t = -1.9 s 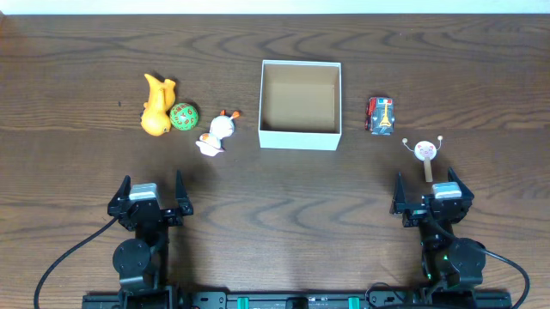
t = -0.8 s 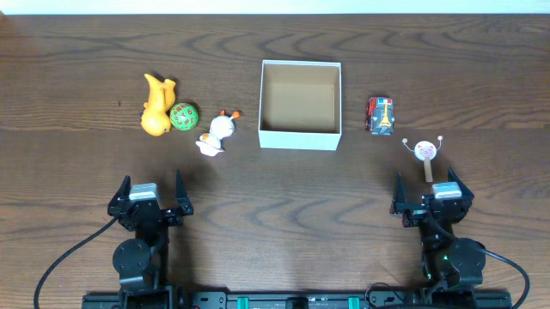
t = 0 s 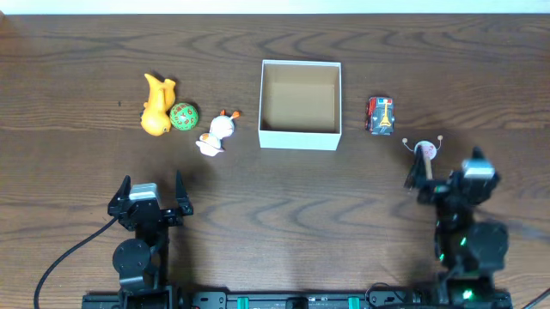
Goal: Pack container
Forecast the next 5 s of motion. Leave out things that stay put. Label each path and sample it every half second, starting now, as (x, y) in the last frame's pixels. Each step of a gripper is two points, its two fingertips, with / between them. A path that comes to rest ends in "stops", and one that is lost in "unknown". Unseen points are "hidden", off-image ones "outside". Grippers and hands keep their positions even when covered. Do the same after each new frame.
blue and red toy car: (380, 116) (380, 116) (380, 116) (380, 116) (380, 116) (380, 116) (381, 84) (382, 52) (324, 54) (293, 76) (304, 91)
robot's right gripper: (419, 143)/(473, 145) (410, 41)/(463, 41) (375, 55)/(418, 56) (369, 83)/(409, 91) (365, 105)/(404, 102) (362, 115)/(399, 112) (370, 110)/(392, 109) (370, 40)/(396, 39) (293, 31)/(320, 28) (285, 75)/(310, 75) (295, 87)/(320, 88)

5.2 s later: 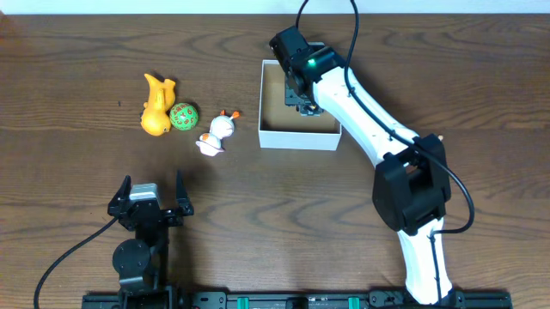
blue and red toy car: (308, 97) (324, 91) (322, 88) (321, 93) (320, 100) stops
robot's right gripper: (301, 93)/(325, 94) (316, 86)/(340, 88) (313, 83)/(337, 84) (311, 93)/(334, 94) (308, 90)/(334, 90) (305, 85)/(333, 84) (301, 70)/(308, 70) (303, 97)/(306, 96) (310, 93)/(313, 93) (306, 101)/(309, 101) (313, 96)/(315, 96)

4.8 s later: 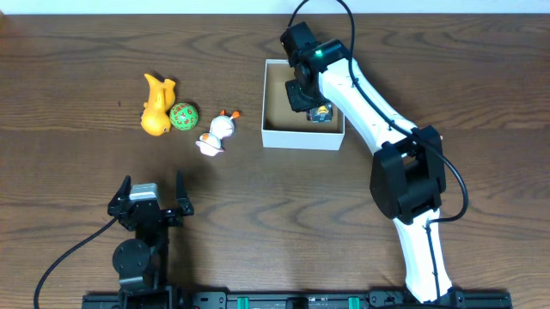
blue and red toy car: (320, 103) (322, 102) (321, 101) (322, 101) (333, 100) stops
robot's right gripper: (308, 101)/(310, 100) (319, 91)/(321, 91) (305, 85)/(305, 85) (310, 94)/(310, 94) (319, 86)/(326, 84) (330, 50)/(344, 47) (426, 82)/(457, 84) (483, 130)/(520, 138) (440, 170)/(467, 176) (424, 166)/(447, 167) (418, 165)/(442, 165)

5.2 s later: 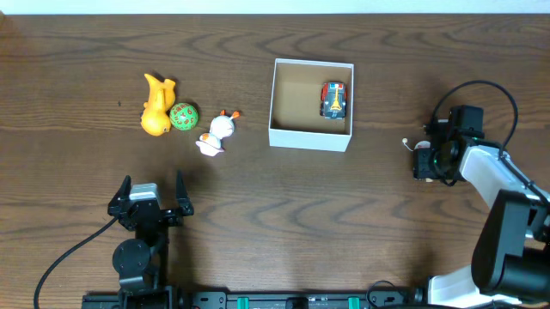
white rattle drum with wooden handle: (425, 155) (424, 149) (398, 90) (342, 56) (312, 82) (313, 107) (316, 117) (320, 121) (317, 128) stops
robot's right gripper: (416, 167)/(439, 168) (420, 170)/(424, 170) (415, 96)/(417, 97) (333, 73)/(335, 72) (322, 99)/(323, 98) (325, 117)/(326, 116) (327, 122)/(328, 121) (330, 131)/(338, 114) (328, 72)/(353, 54) (406, 55)/(445, 50) (434, 60)/(482, 59)

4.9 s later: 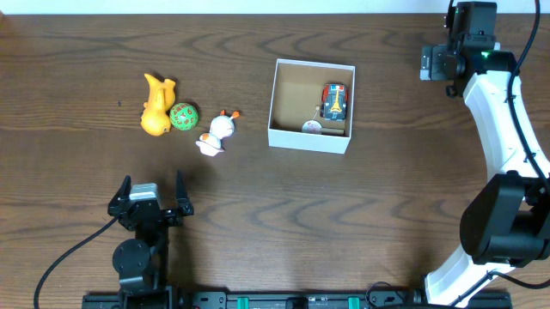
robot's left gripper: (130, 178)/(177, 173) (130, 178)/(177, 173) (130, 178)/(177, 173) (118, 176)/(167, 168) (93, 137)/(145, 124) (93, 57)/(144, 51) (108, 63)/(155, 59) (129, 86)/(169, 83) (140, 103)/(177, 102) (140, 103)/(170, 103) (135, 105)/(166, 105)

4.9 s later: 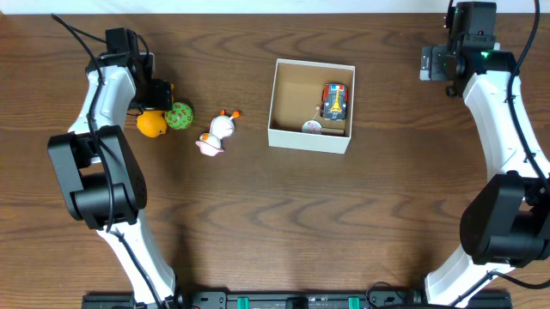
orange rubber animal toy: (154, 108) (152, 109) (141, 99) (178, 57) (223, 31) (267, 42) (291, 73) (299, 90) (290, 89) (292, 92) (293, 96)
green patterned ball: (179, 116) (176, 112) (177, 117) (179, 132) (180, 138) (180, 133) (178, 131) stops
robot's left gripper: (135, 106)/(167, 105) (150, 107)/(159, 107) (142, 95)/(143, 95) (153, 30)/(154, 30) (221, 22)/(222, 21) (284, 40)/(284, 40) (301, 67)/(302, 67) (297, 85)/(298, 85) (286, 84)/(287, 84) (291, 88)/(300, 88) (287, 89)/(295, 90)

